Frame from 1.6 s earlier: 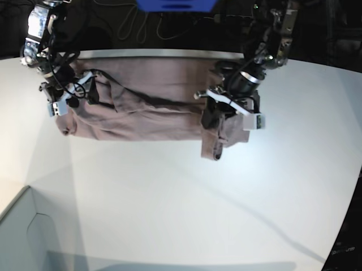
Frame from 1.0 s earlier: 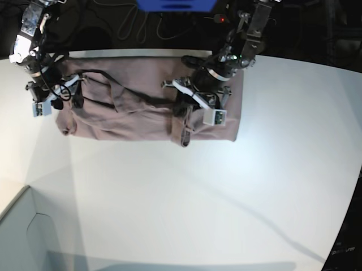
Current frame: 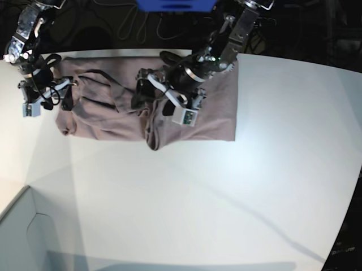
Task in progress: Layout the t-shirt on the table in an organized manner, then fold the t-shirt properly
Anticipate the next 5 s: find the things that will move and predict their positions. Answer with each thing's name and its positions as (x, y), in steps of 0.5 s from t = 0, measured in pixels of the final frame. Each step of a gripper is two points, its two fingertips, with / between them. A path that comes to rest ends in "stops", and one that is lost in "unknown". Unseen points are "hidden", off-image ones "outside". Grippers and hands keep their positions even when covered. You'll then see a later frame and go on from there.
mauve t-shirt: (148, 99) (148, 99) (148, 99) (150, 99) (159, 100) (168, 101) (184, 101) (201, 101) (205, 102) (207, 101) (208, 100)
robot's left gripper: (163, 111)/(136, 105) (171, 115)/(144, 106) (264, 128)/(243, 133) (291, 123)/(272, 132) (287, 104)/(270, 114) (265, 104)/(247, 113) (262, 107)/(245, 116) (263, 108)/(244, 116) (296, 96)/(277, 103) (296, 94)/(276, 101) (308, 93)/(290, 101)
robot's right gripper: (70, 108)/(53, 107) (68, 115)/(51, 115) (76, 110)/(60, 108) (80, 111)/(77, 110) (78, 113)/(76, 113) (112, 123)/(110, 124) (192, 126)/(190, 128) (234, 114)/(233, 116) (239, 126)/(238, 128) (252, 121)/(250, 125) (236, 137)/(222, 156)

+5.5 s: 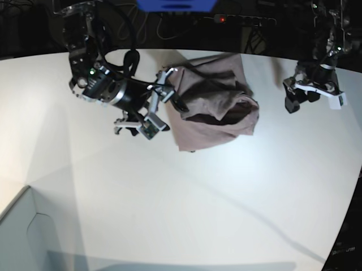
mauve t-shirt: (209, 100) (209, 100) (210, 101) (210, 101) (210, 101) (210, 101) (211, 101) (211, 102) (213, 102) (218, 104) (218, 105)
robot's left gripper: (310, 100)/(292, 109) (311, 99)/(293, 108) (329, 101)/(312, 112) (329, 101)/(312, 112) (329, 100)/(312, 111) (329, 100)/(312, 112) (317, 111)/(298, 121) (276, 112)/(258, 122) (261, 120)/(260, 121) (266, 130)/(265, 131) (287, 119)/(265, 130)
robot's right gripper: (184, 111)/(168, 127) (196, 103)/(182, 118) (216, 55)/(207, 75) (227, 57)/(218, 77) (223, 73)/(212, 93) (240, 46)/(233, 65) (218, 59)/(211, 80) (197, 78)/(185, 98) stops

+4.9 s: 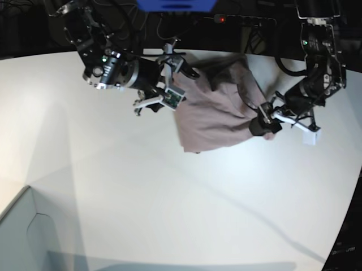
mauve t-shirt: (218, 104) (219, 105) (219, 105) (220, 104) (222, 104) (223, 100) (223, 100) (221, 99) (213, 94) (186, 109) (157, 111)
robot's left gripper: (275, 121)/(257, 131) (262, 83)/(237, 89) (243, 72)/(225, 75) (236, 67)/(234, 67) (257, 64)/(256, 64) (265, 53)/(259, 55) (282, 67)/(260, 74) (265, 86)/(246, 97) (230, 89)/(227, 91) (205, 116)/(203, 113) (156, 134)/(156, 130)
robot's right gripper: (195, 77)/(183, 96) (189, 84)/(177, 102) (188, 86)/(175, 104) (188, 86)/(175, 104) (192, 86)/(179, 104) (196, 83)/(183, 101) (195, 82)/(182, 99) (186, 80)/(174, 97) (184, 82)/(172, 100) (129, 109)/(112, 121) (96, 102)/(79, 110)

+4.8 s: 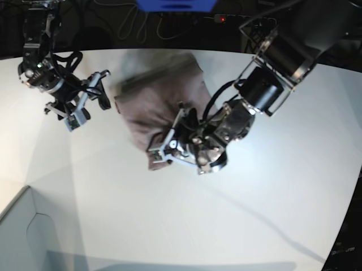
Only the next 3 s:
mauve t-shirt: (165, 110) (146, 113) stops
robot's left gripper: (183, 132)/(182, 128) (150, 134)/(150, 130) (149, 176)/(148, 153) (244, 201)/(231, 181) (343, 108)/(324, 101) (333, 68)/(314, 64) (299, 22)/(299, 22)
robot's right gripper: (108, 107)/(91, 116) (87, 100)/(70, 107) (88, 100)/(71, 108) (119, 123)/(119, 123) (144, 87)/(143, 87) (136, 78)/(135, 78) (80, 48)/(79, 49)

